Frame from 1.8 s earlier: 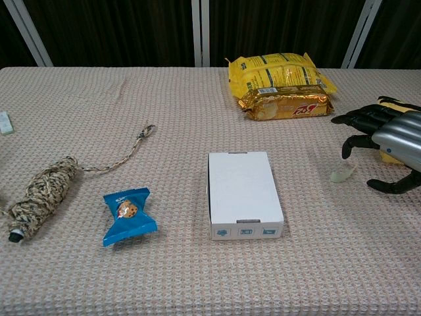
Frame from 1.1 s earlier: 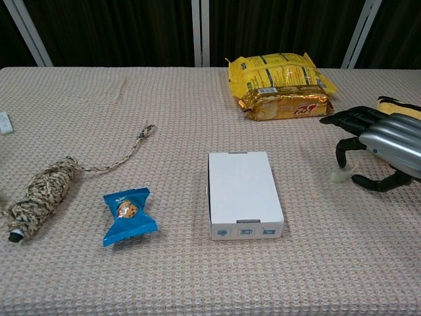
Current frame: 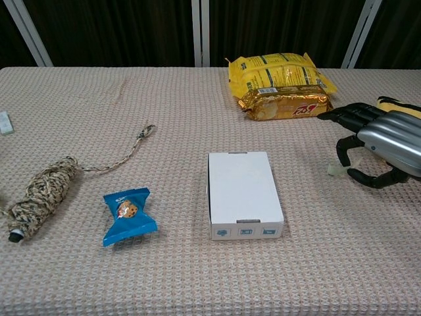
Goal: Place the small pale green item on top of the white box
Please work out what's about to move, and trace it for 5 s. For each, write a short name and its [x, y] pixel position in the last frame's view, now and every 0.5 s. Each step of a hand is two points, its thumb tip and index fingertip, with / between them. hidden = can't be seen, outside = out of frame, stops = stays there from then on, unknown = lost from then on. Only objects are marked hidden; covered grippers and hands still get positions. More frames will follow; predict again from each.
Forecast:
pale green paper strip: [342, 169] [317, 157] [279, 160] [249, 164] [246, 169] [249, 172] [256, 176] stops
black and silver robot hand: [348, 171]/[347, 165] [325, 157]/[324, 153] [287, 160]/[285, 156] [255, 163]/[254, 159] [252, 169]/[249, 164] [258, 175]/[251, 167] [271, 177]/[259, 173] [281, 149]/[257, 169] [272, 158]/[253, 179] [262, 165]/[246, 188] [254, 168]/[239, 191]

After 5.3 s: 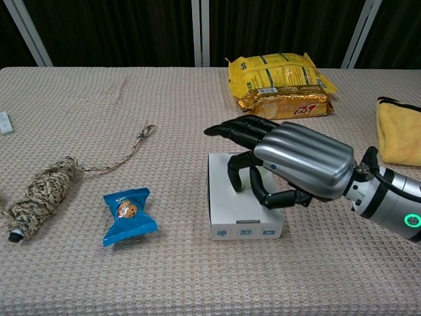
black and silver robot hand: [253, 168]/[238, 191] [249, 166]/[234, 189] [247, 169]/[233, 191] [247, 168]/[232, 190] [248, 168]/[231, 190] [252, 164]/[233, 185] [253, 173]/[235, 194] [252, 172]/[234, 193] [250, 165]/[231, 186] [248, 163]/[227, 184] [250, 166]/[230, 187]

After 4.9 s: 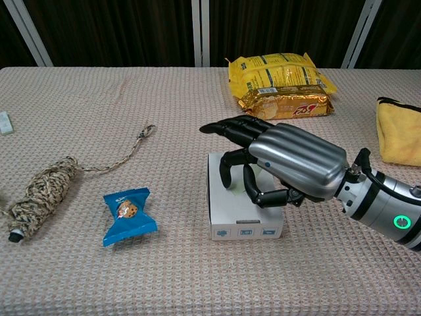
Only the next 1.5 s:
black and silver robot hand: [247, 166]/[227, 187] [261, 165]/[241, 186] [268, 161]/[246, 181] [319, 142]/[302, 112]

